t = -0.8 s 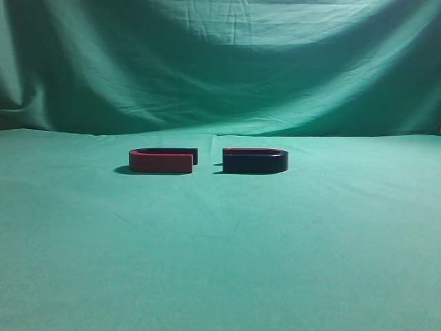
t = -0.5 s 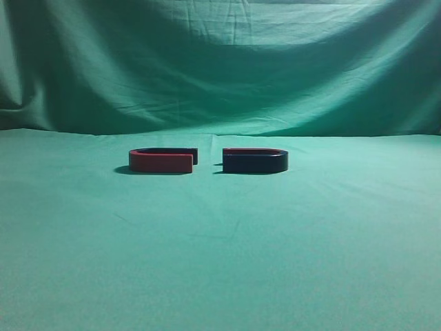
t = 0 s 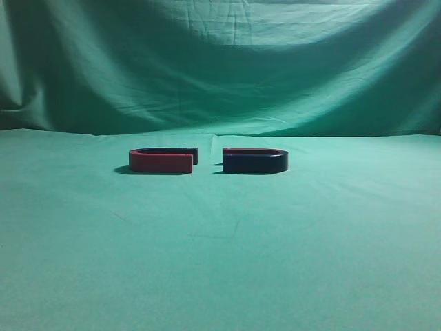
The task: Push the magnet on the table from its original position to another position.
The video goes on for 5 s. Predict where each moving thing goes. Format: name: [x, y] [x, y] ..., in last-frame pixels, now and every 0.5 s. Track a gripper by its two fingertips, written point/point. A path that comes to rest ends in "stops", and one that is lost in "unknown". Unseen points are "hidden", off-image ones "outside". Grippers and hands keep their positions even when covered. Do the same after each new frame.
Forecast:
red and blue horseshoe magnet: [255, 161] [255, 161] [255, 161] [255, 161] [255, 161] [255, 161] [255, 161] [243, 161] [228, 161] stops
robot's right gripper: outside outside outside outside outside [388, 48]/[388, 48] [315, 131]/[315, 131] [291, 163]/[291, 163] [257, 156]/[292, 159] [264, 52]/[300, 58] outside

